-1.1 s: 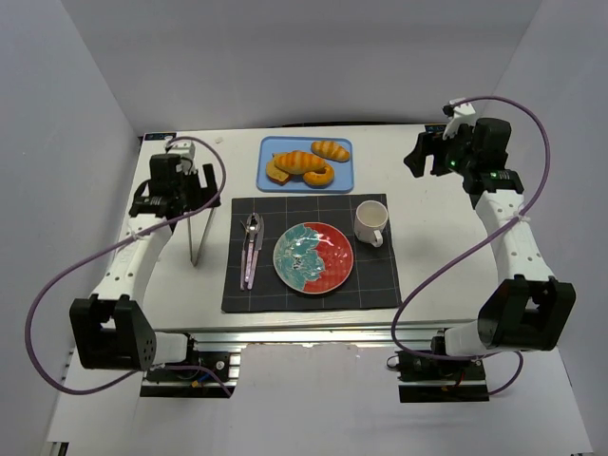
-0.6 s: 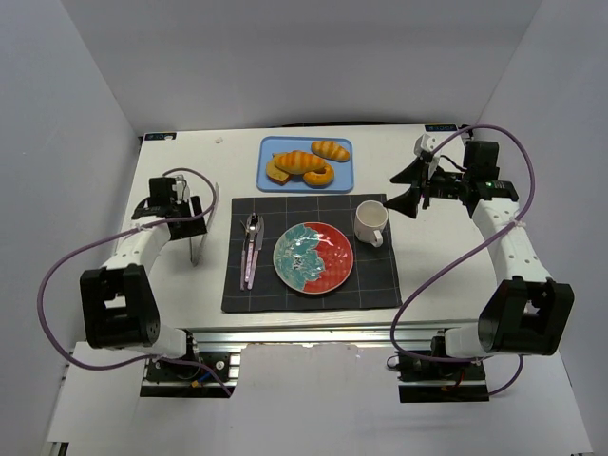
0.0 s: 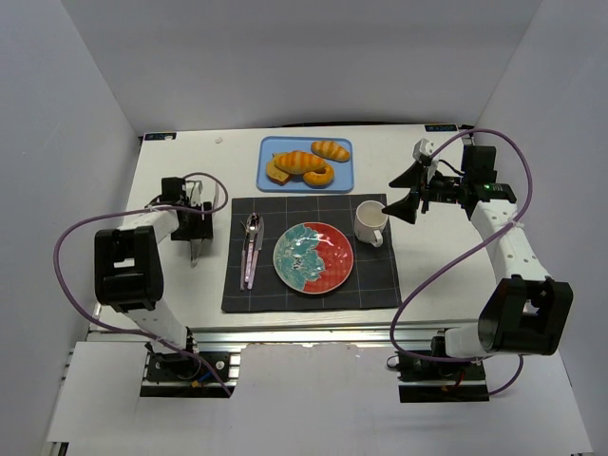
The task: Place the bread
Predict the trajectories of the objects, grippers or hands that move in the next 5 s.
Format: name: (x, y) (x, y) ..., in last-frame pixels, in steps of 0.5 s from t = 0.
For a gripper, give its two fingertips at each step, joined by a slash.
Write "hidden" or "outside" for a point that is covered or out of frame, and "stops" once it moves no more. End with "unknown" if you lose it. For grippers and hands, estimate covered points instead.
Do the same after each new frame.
metal tongs: (199, 221) (214, 205) (262, 168) (271, 166) (271, 174) (278, 180) (279, 182) (280, 183) (283, 185) (282, 185) (280, 199)
robot's left gripper: (190, 238)/(211, 237) (200, 232)/(204, 232) (252, 182)/(262, 178) (266, 179)/(274, 171) (268, 189)/(272, 179) (276, 194)/(279, 184) (278, 197)/(281, 186) (280, 198)/(282, 186) (282, 199)/(285, 188) (284, 193)/(285, 188) (278, 198)/(280, 194)

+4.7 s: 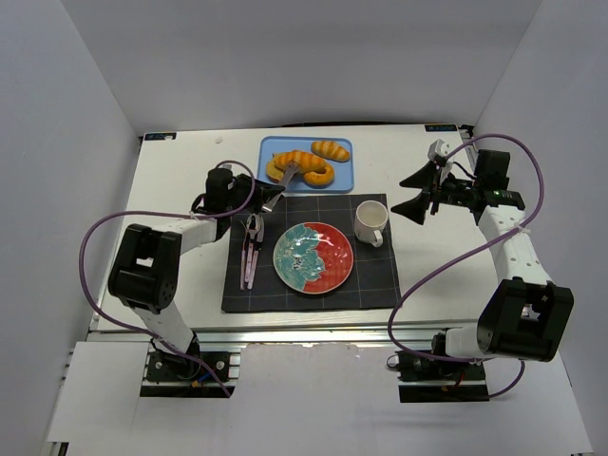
metal tongs: (282, 185) (279, 209) (283, 246) (285, 265) (285, 258) (283, 246) (276, 228) (270, 208) (239, 201) (206, 206) (195, 216)
large croissant: (299, 162) (305, 170) (317, 213) (324, 237) (324, 237) (322, 237) stops
robot's left gripper: (283, 193)/(284, 189) (277, 221)/(279, 218) (283, 273)/(286, 271) (278, 278)/(286, 273) (277, 268)/(286, 262) (278, 253)/(285, 248) (270, 246)/(274, 243) (269, 218)/(271, 216) (257, 206)/(259, 205) (195, 224)/(198, 224) (180, 230)/(205, 225)

